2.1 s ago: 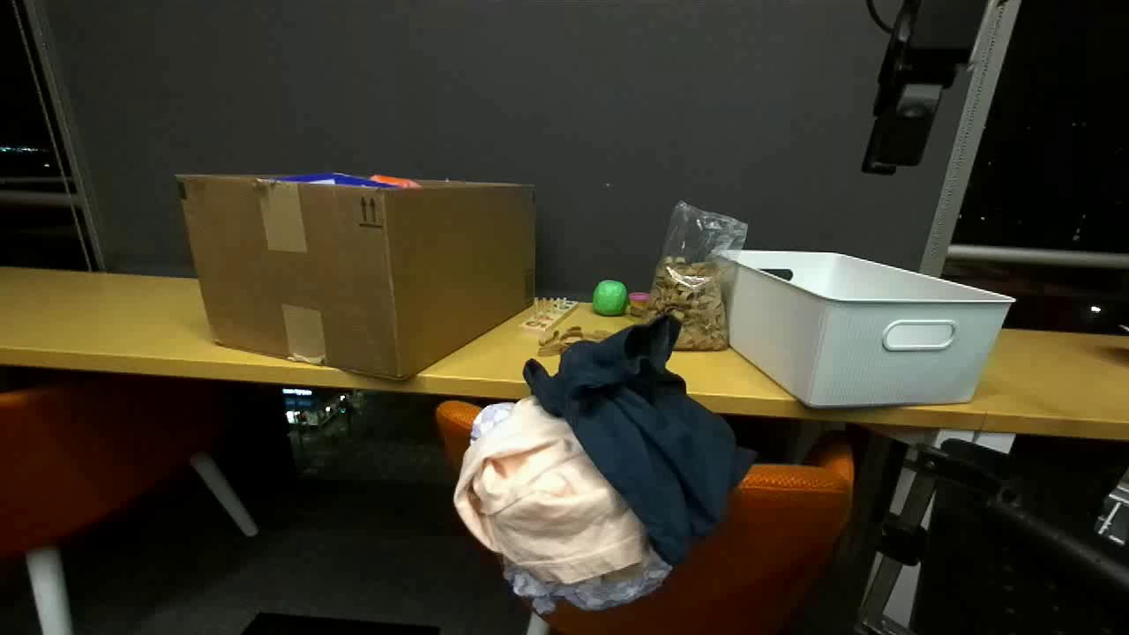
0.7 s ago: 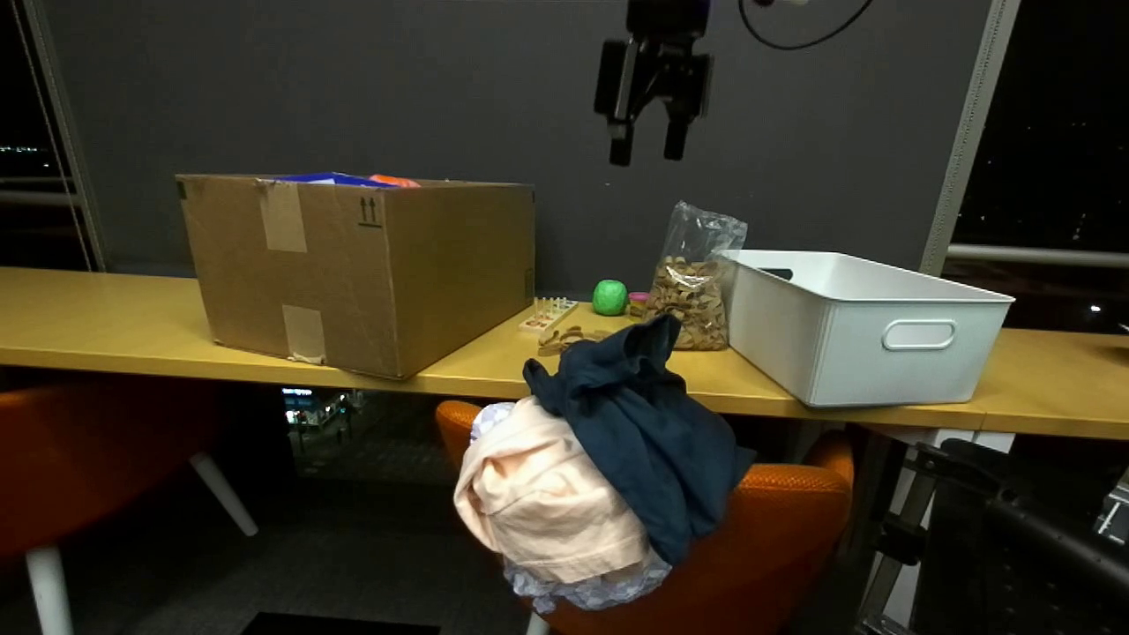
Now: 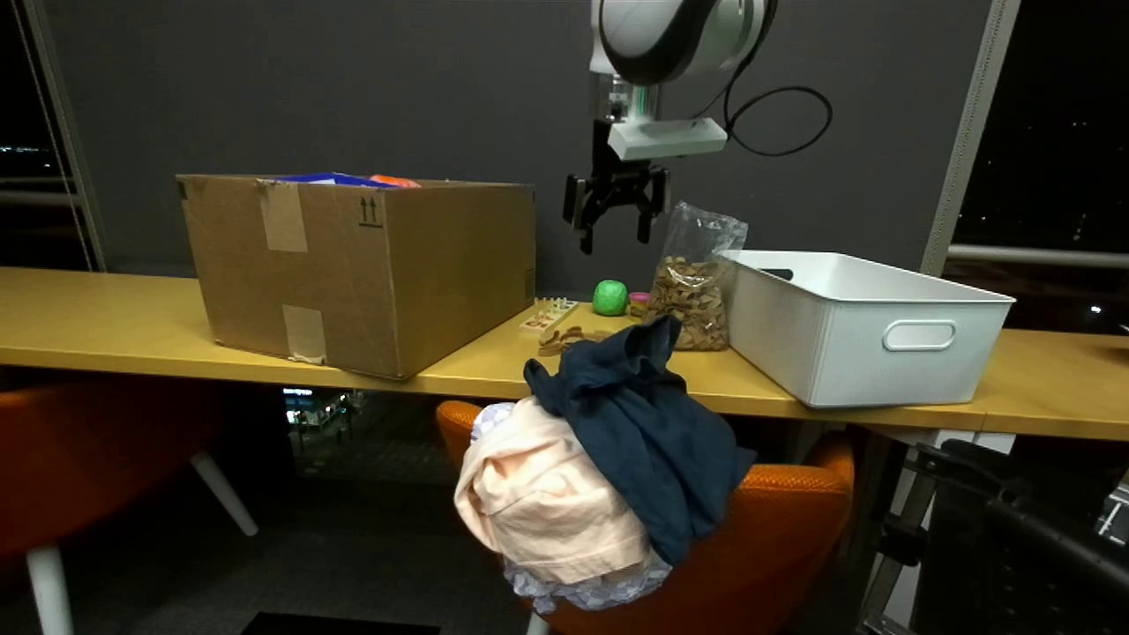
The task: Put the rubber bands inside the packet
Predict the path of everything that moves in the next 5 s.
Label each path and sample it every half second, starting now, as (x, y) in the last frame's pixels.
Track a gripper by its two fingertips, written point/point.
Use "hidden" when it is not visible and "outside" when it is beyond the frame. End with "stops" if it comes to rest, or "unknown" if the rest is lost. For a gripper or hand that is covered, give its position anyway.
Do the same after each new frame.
tan rubber band: (580, 335) (580, 335) (580, 335) (580, 335) (580, 336) (580, 336) (579, 315) (588, 218) (646, 208) (701, 202) (704, 238)
gripper: (640, 239)/(588, 250) (645, 288)/(595, 298) (625, 310)/(576, 317) (616, 336)/(569, 345) (601, 344)/(565, 351) (582, 343)/(573, 345) (580, 314)/(578, 314) (592, 211)/(590, 211) (663, 161)/(661, 161) (705, 208)/(703, 208) (712, 227)/(696, 228)

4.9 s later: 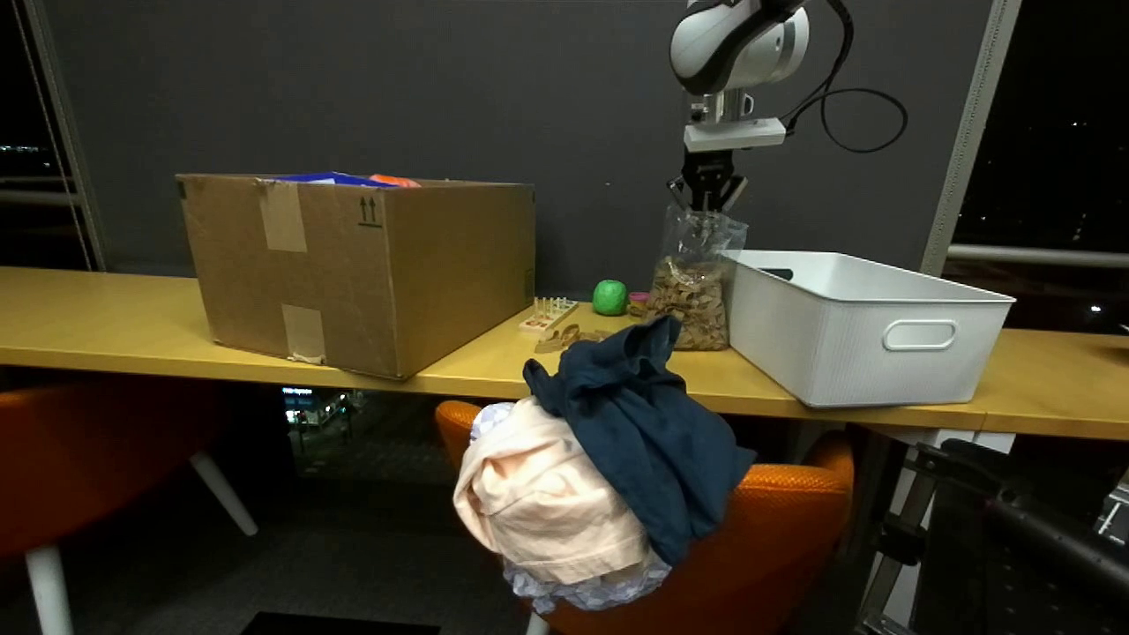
tan rubber band: (706, 228) (700, 263) stops
tan rubber band: (598, 335) (598, 335) (598, 335) (598, 335) (598, 335) (598, 335) (598, 335) (598, 335) (598, 335) (605, 334) (607, 292)
gripper: (709, 232)/(700, 233) (733, 173)/(696, 177) (681, 131)/(627, 131) (634, 207)/(584, 208) (615, 276)/(571, 283) (604, 316)/(562, 329) (608, 311)/(569, 328) (613, 330)/(577, 351) (619, 332)/(593, 347) (613, 339)/(607, 342) (604, 294)/(604, 294)

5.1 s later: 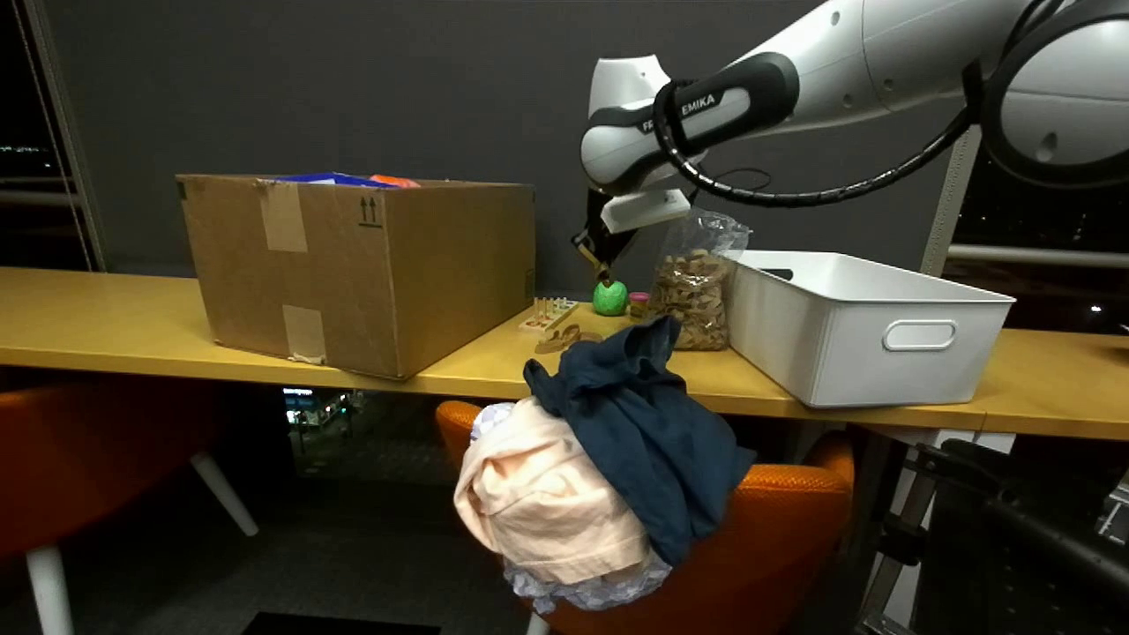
tan rubber band: (607, 279) (625, 190) (665, 178) (711, 185) (728, 211) (723, 240) (713, 258) stops
gripper: (604, 275)/(603, 275) (621, 192)/(620, 193) (675, 148)/(675, 148) (713, 173)/(712, 173) (740, 224)/(739, 225) (734, 205)/(710, 212) (713, 129)/(664, 139) (621, 138)/(567, 138) (625, 235)/(576, 244) (624, 288)/(582, 305) (609, 298)/(569, 316)

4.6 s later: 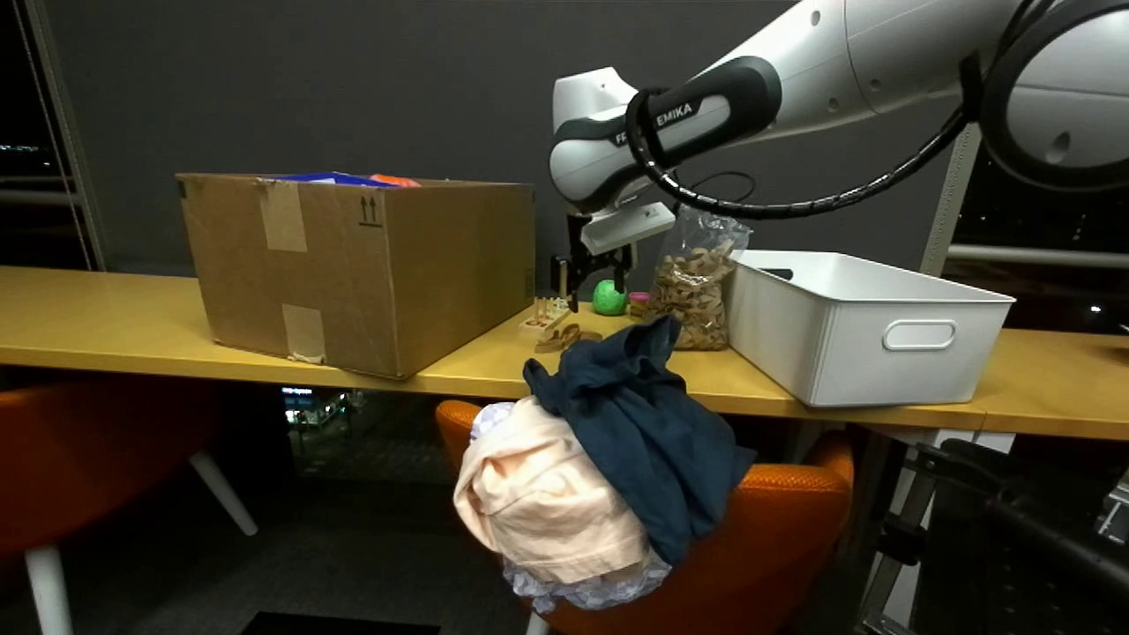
tan rubber band: (568, 335) (568, 335) (568, 335) (571, 336) (574, 337) (582, 336) (585, 325) (593, 248) (658, 147) (699, 154) (724, 201)
gripper: (618, 290)/(576, 308) (612, 304)/(572, 321) (614, 308)/(575, 323) (607, 315)/(568, 331) (596, 323)/(562, 338) (583, 334)/(571, 338) (578, 325)/(577, 325) (585, 250)/(584, 250) (651, 139)/(649, 140) (705, 146)/(703, 146) (722, 206)/(721, 207)

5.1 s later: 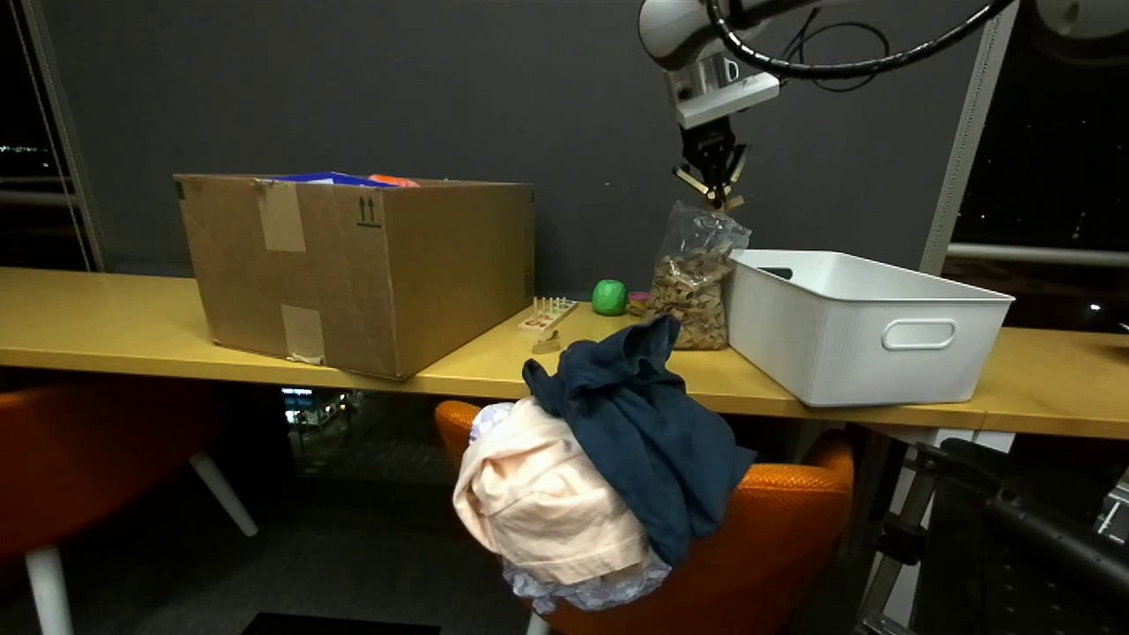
tan rubber band: (727, 205) (726, 214) (709, 258) stops
gripper: (724, 209)/(723, 209) (726, 205)/(712, 210) (738, 189)/(698, 203) (698, 123)/(645, 137) (602, 122)/(543, 127) (598, 203)/(547, 211) (604, 207)/(556, 218) (647, 201)/(609, 221) (626, 233)/(598, 250) (610, 269)/(596, 291) (585, 306)/(578, 329)

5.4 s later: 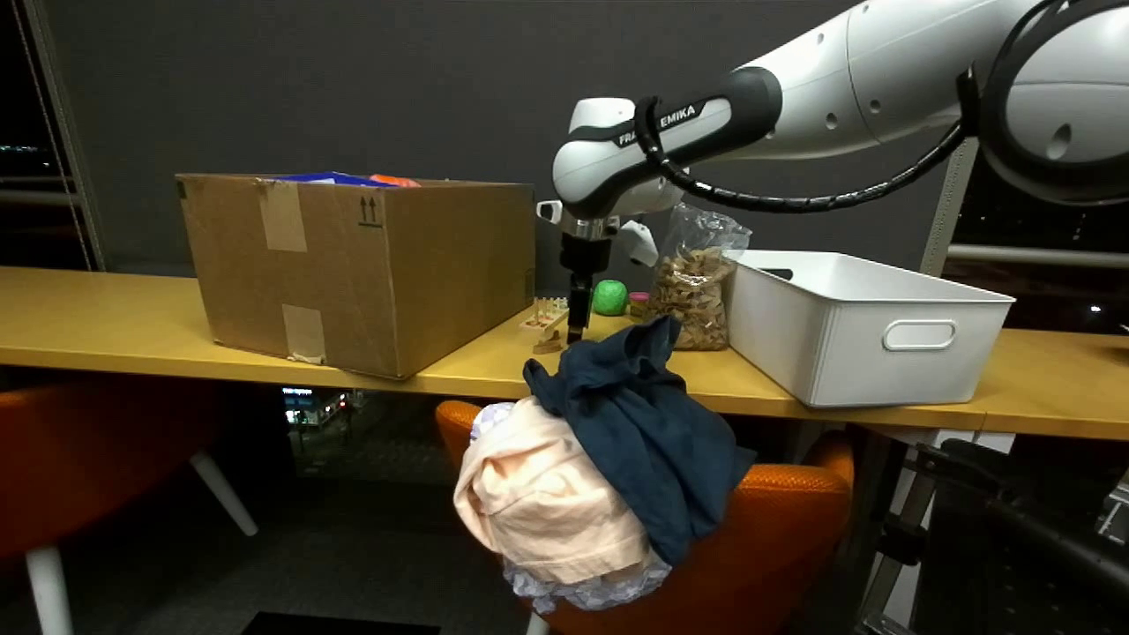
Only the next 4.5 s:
gripper: (576, 318)/(574, 343) (564, 317)/(563, 345) (565, 316)/(564, 345) (581, 317)/(579, 344) (576, 319)/(573, 345) (586, 323)/(582, 346) (600, 323)/(593, 345) (605, 343)/(597, 365) (604, 352)/(599, 363) (605, 349)/(605, 350)

